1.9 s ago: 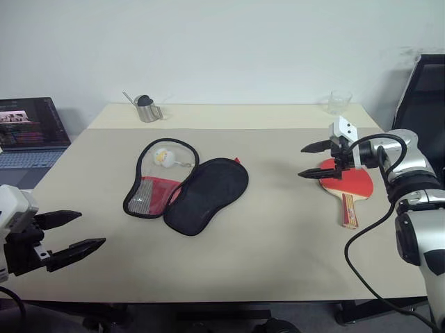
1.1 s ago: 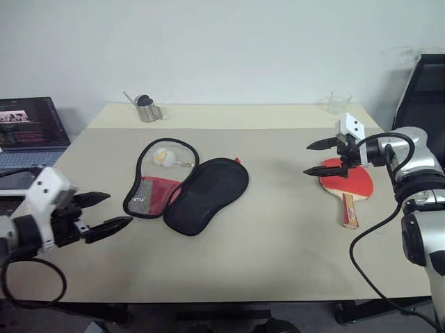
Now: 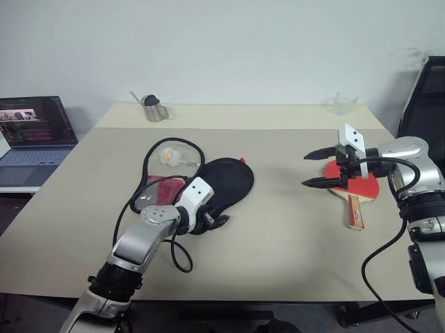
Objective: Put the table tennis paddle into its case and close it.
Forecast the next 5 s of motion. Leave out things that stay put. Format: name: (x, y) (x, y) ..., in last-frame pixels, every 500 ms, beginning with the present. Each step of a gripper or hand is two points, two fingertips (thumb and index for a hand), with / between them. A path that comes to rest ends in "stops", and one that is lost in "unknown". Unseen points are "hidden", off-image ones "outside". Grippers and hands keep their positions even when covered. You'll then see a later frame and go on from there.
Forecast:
red and black paddle case: (192, 185) (192, 185) (197, 186) (209, 180) (220, 174) (229, 174) (234, 175) (233, 175) stops
white duck zipper charm: (171, 157) (171, 157) (176, 157) (181, 156) (186, 155) (195, 155) (200, 155) hidden (197, 155) stops
left gripper: (216, 200)/(229, 217) (222, 204)/(238, 221) (225, 203)/(234, 208) (243, 187)/(251, 191) (261, 171)/(268, 174) (269, 174)/(278, 181) (274, 173)/(286, 185) (252, 165)/(263, 181) (215, 168)/(220, 187) (208, 170)/(214, 189) (205, 170)/(212, 188)
right gripper: (303, 158)/(301, 183) (307, 155)/(305, 181) (308, 156)/(305, 182) (302, 157)/(300, 183) (296, 159)/(295, 185) (292, 161)/(291, 188) (289, 161)/(289, 188) (316, 149)/(306, 171) (350, 148)/(330, 163) (361, 174)/(344, 183) (361, 192)/(345, 197)

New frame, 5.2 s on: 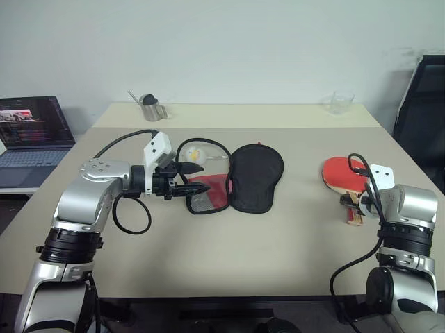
red table tennis paddle: (349, 185) (348, 179) (338, 168) (285, 151) (255, 151) (256, 152) (251, 155) (251, 159) (250, 162) stops
left gripper: (204, 169)/(211, 187) (201, 169)/(208, 187) (195, 168)/(202, 186) (180, 171)/(189, 188) (170, 176)/(180, 194) (168, 178)/(179, 195) (168, 178)/(179, 196) (166, 180)/(177, 197) (164, 181)/(175, 199) (167, 180)/(178, 199) (171, 180)/(182, 199)
right gripper: (359, 197)/(341, 201) (356, 191)/(343, 194) (345, 181)/(335, 182) (294, 166)/(285, 167) (265, 166)/(256, 168) (266, 168)/(256, 170) (260, 171)/(250, 172) (259, 174)/(249, 175) (259, 176)/(249, 178) stops

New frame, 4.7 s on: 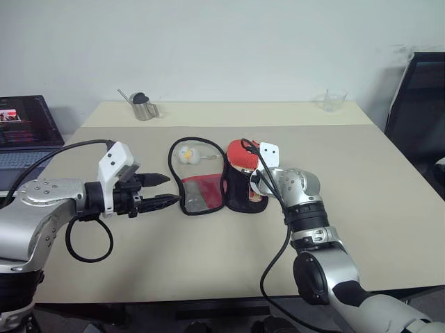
left gripper: (170, 179)/(181, 198) (171, 181)/(182, 199) (170, 182)/(181, 200) (170, 182)/(180, 200) (169, 182)/(180, 200) (169, 182)/(179, 200) (167, 182)/(178, 200) (165, 185)/(176, 203) stops
right gripper: (258, 178)/(248, 180) (258, 180)/(248, 181) (257, 182)/(248, 183) (258, 183)/(242, 185) (258, 185)/(236, 186) (251, 175)/(227, 177) (236, 163)/(216, 168) (231, 167)/(216, 174) (232, 172)/(219, 179) stops

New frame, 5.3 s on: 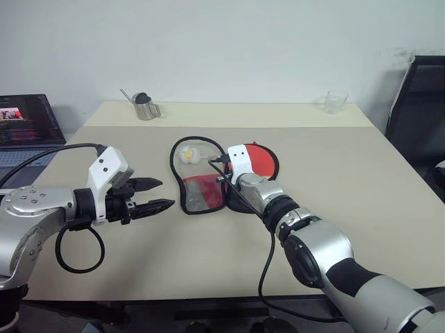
red and black paddle case: (225, 175) (224, 175) (224, 175) (226, 175) (225, 175) (237, 172) (254, 169) (250, 176) (247, 176) (246, 176) (243, 177)
red table tennis paddle: (252, 170) (252, 170) (252, 170) (254, 171) (253, 171) (256, 171) (257, 171) (250, 171) (248, 171) (247, 171) (243, 172)
left gripper: (163, 183)/(175, 201) (157, 184)/(171, 200) (151, 182)/(166, 195) (151, 171)/(167, 182) (162, 178)/(176, 185) (190, 168)/(204, 176) (222, 153)/(236, 163) (229, 175)/(242, 185) (211, 171)/(222, 187) (201, 181)/(212, 197) (196, 182)/(207, 199)
right gripper: (235, 172)/(221, 179) (228, 153)/(212, 159) (237, 138)/(219, 144) (298, 152)/(285, 162) (294, 154)/(284, 172) (297, 149)/(287, 170) (306, 143)/(293, 164) (311, 144)/(298, 161) (276, 178)/(269, 179) (259, 188)/(254, 185) (253, 192)/(249, 186)

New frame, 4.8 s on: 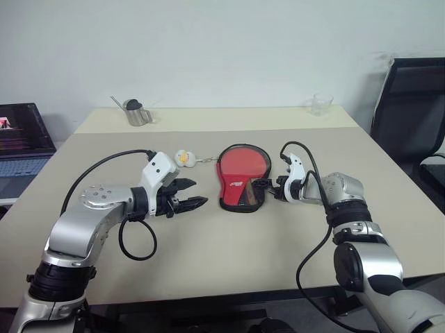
red and black paddle case: (243, 177) (242, 177) (244, 185) (246, 193) (248, 208) (247, 220) (245, 232) stops
red table tennis paddle: (244, 172) (243, 171) (245, 179) (247, 187) (247, 201) (246, 213) (245, 224) stops
white duck zipper charm: (185, 159) (184, 157) (188, 157) (192, 156) (199, 161) (203, 167) (207, 173) stops
left gripper: (197, 182)/(208, 199) (195, 182)/(207, 199) (194, 183)/(206, 199) (194, 184)/(206, 200) (197, 187)/(208, 205) (202, 194)/(210, 212) (206, 201)/(212, 220) (200, 210)/(207, 229) (195, 212)/(200, 232) (190, 211)/(195, 231) (185, 200)/(193, 217)
right gripper: (257, 191)/(252, 182) (248, 194)/(244, 190) (253, 201)/(249, 198) (258, 209)/(254, 205) (260, 225)/(256, 222) (261, 241)/(257, 237) (261, 257)/(258, 253) (261, 260)/(258, 256) (261, 263)/(257, 258) (289, 258)/(282, 259) (276, 181)/(261, 193)

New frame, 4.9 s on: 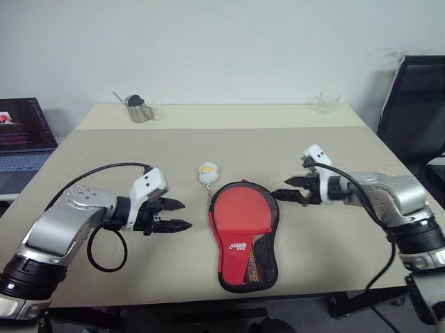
red and black paddle case: (244, 234) (247, 234) (246, 235) (244, 235) (243, 236) (247, 236) (248, 236) (249, 236) (251, 236) (254, 237) (257, 239)
red table tennis paddle: (244, 226) (247, 226) (246, 227) (244, 227) (243, 228) (247, 228) (248, 228) (249, 228) (251, 228) (254, 230) (257, 231)
white VR controller: hidden hidden hidden hidden hidden hidden (11, 142) (28, 144) (51, 165) (56, 207) (48, 231)
left gripper: (186, 207)/(193, 225) (182, 173)/(195, 186) (191, 171)/(203, 182) (199, 170)/(210, 179) (206, 169)/(215, 176) (211, 170)/(217, 174) (219, 173)/(224, 176) (234, 176)/(238, 179) (253, 179)/(256, 183) (268, 185)/(270, 188) (274, 186)/(277, 193)
right gripper: (284, 182)/(270, 194) (245, 177)/(227, 190) (239, 186)/(222, 202) (233, 196)/(217, 213) (228, 203)/(213, 223) (234, 206)/(218, 225) (237, 210)/(221, 229) (239, 213)/(222, 232) (241, 215)/(225, 233) (245, 216)/(228, 234) (247, 216)/(230, 235)
human hand: outside outside outside outside outside outside outside (32, 164)/(48, 126) (39, 189)/(70, 151) (37, 240)/(84, 199) (24, 267)/(87, 220)

